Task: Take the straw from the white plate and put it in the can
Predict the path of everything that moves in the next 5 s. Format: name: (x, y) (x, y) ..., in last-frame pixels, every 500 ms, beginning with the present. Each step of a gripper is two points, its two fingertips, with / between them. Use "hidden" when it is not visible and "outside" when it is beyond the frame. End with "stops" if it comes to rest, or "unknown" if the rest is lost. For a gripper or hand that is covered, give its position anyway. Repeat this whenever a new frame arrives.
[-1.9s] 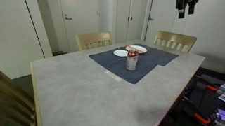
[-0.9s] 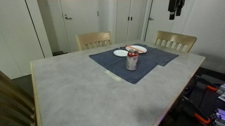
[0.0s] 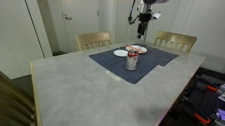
orange straw: (135, 49) (135, 49) (135, 49) (135, 49) (135, 49) (135, 49) (136, 48) (137, 36) (131, 29) (124, 27) (123, 27)
gripper: (142, 35)/(139, 38) (138, 41)/(135, 43) (138, 47)/(135, 50) (140, 49)/(137, 52) (142, 50)/(138, 52) (141, 52)/(139, 53) (143, 51)/(143, 51) (146, 38)/(145, 38) (142, 28)/(141, 28) (134, 26)/(134, 27) (133, 27)/(134, 27)

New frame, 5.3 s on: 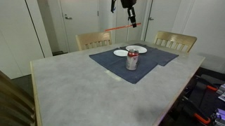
orange straw: (123, 27) (126, 18) (126, 15) (125, 14) (130, 16) (137, 20) (144, 24) (145, 29) (145, 34) (143, 33) (141, 32)
gripper: (134, 26)/(134, 27) (139, 13)/(139, 14) (137, 8)/(138, 9) (135, 4)/(136, 4) (137, 4)/(138, 4) (144, 9)/(145, 9) (149, 12)/(150, 12) (149, 17)/(151, 17) (149, 22)/(150, 22) (146, 21)/(148, 21) (146, 20)/(148, 20)

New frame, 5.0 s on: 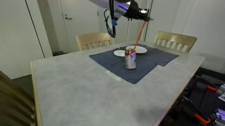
orange straw: (141, 32) (143, 30) (143, 28) (143, 29) (142, 31) (142, 32) (143, 32) stops

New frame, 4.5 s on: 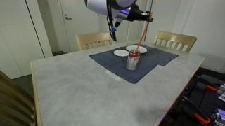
orange straw: (144, 33) (144, 31) (144, 31) (143, 31) (143, 31) (142, 34) (141, 36) (139, 41) (136, 50) stops
gripper: (150, 21)/(151, 21) (149, 19)/(150, 18) (149, 17)/(150, 17) (148, 18)/(150, 18) (148, 18)/(149, 18) (147, 22)/(148, 21) (145, 24)/(146, 24) (144, 24)/(145, 24) (141, 24)/(148, 23) (136, 21)/(148, 20) (137, 13)/(147, 13)

